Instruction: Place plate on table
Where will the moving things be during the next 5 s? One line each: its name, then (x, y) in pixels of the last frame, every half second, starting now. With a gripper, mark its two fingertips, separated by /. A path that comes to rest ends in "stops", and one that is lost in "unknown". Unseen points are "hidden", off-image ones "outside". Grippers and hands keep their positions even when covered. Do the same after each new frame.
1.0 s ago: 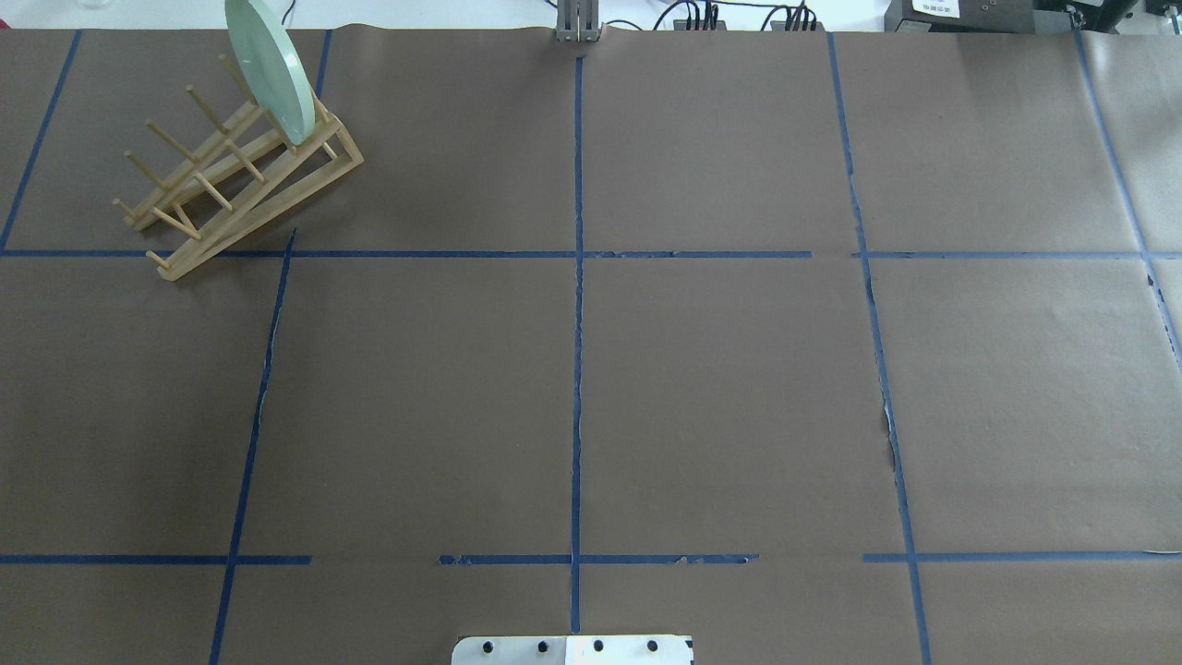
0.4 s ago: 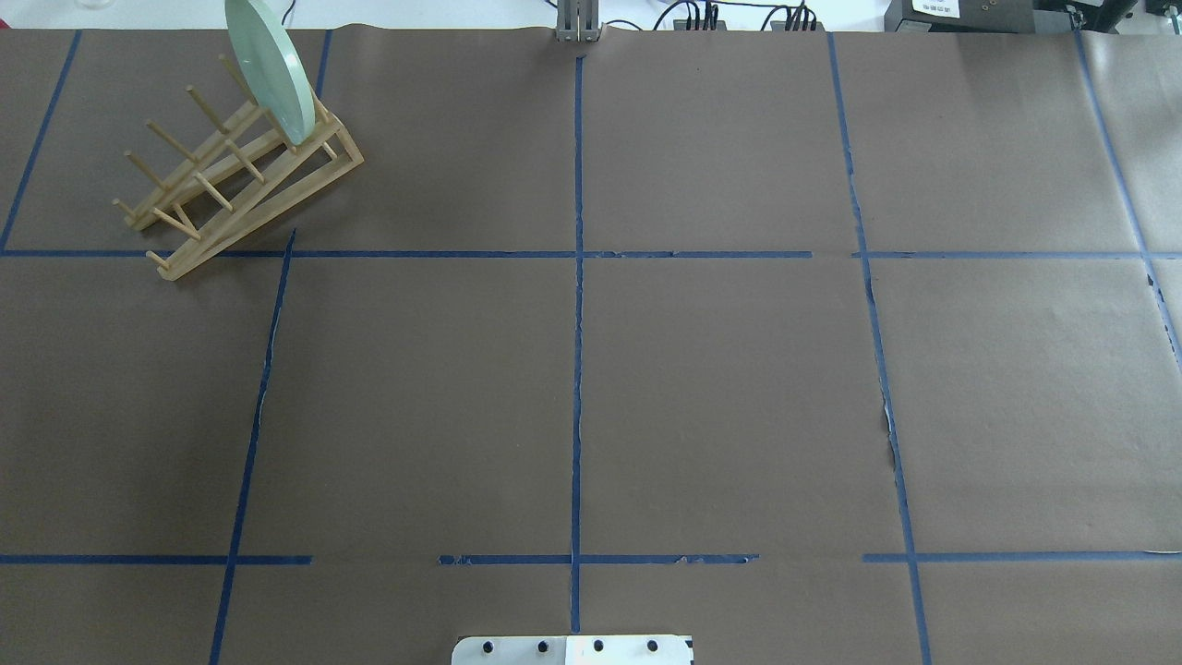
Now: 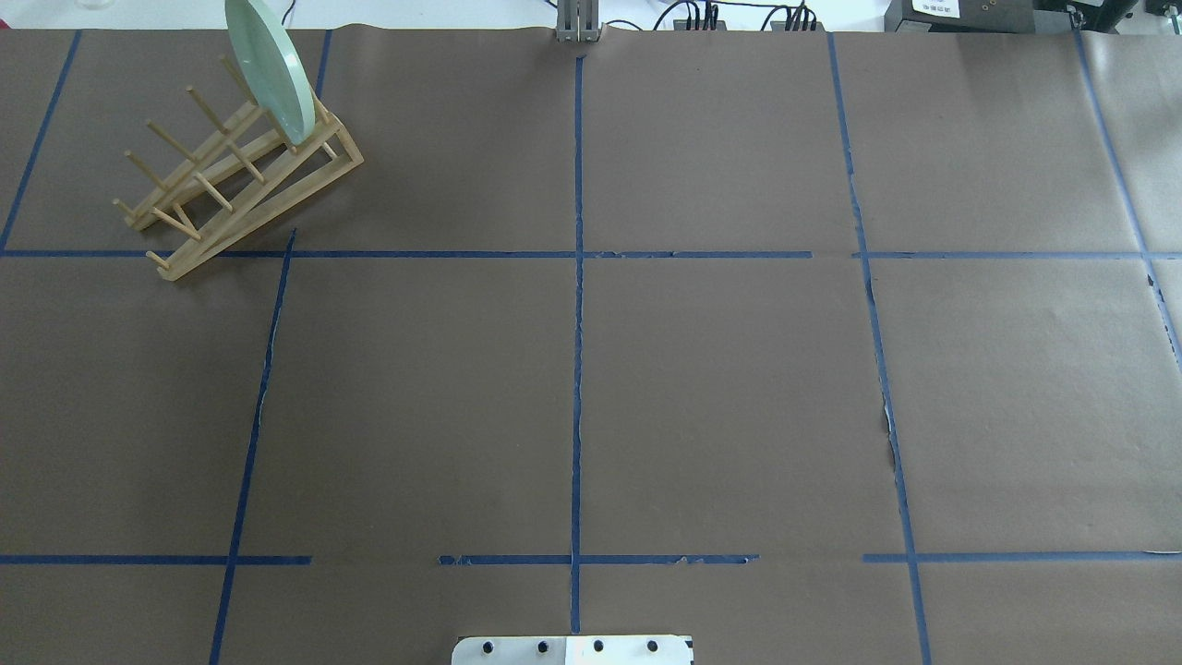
pale green plate: (270, 65) (270, 65) (270, 65) (270, 65) (270, 65) (270, 65) (267, 59) (258, 38) (257, 15) (283, 42) (308, 154)
robot's left gripper: outside outside (77, 16)/outside (197, 26)/outside (241, 48)/outside (260, 38)/outside (264, 21)/outside outside outside outside (377, 142)/(379, 141)

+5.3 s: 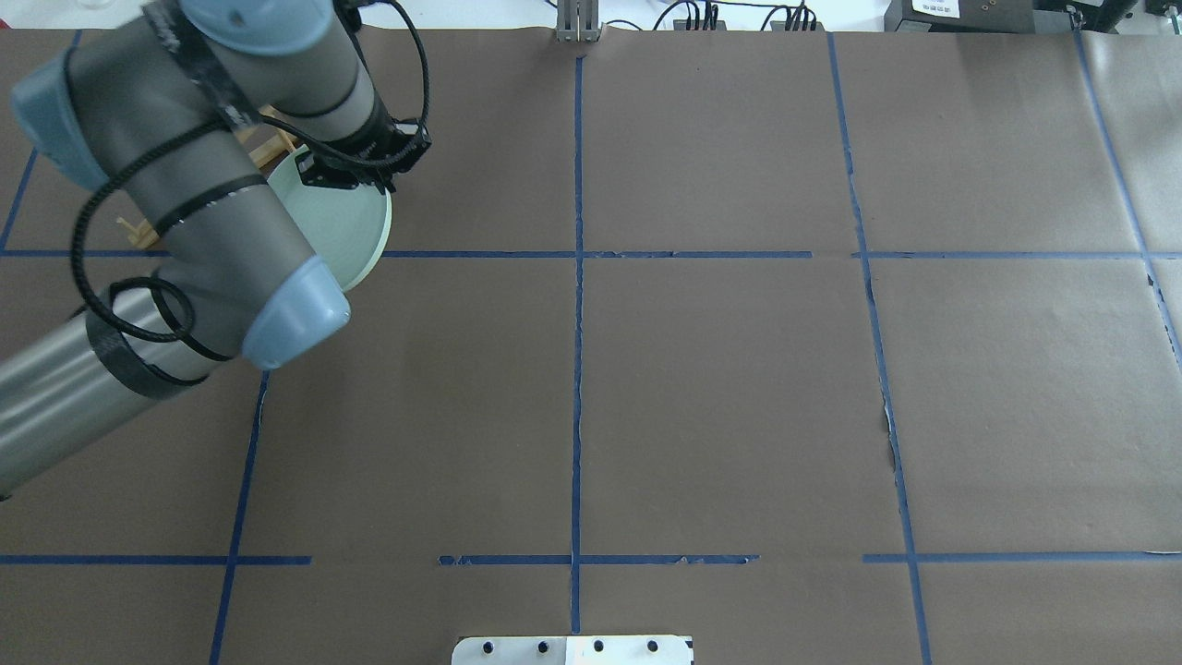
pale green plate: (323, 220) (368, 339) (397, 371) stops
robot's left gripper: (395, 229)/(397, 229) (443, 330)/(445, 330) (465, 354)/(466, 354) (461, 363)/(488, 361) (392, 260)/(471, 261) (122, 94)/(202, 123) outside outside outside outside outside

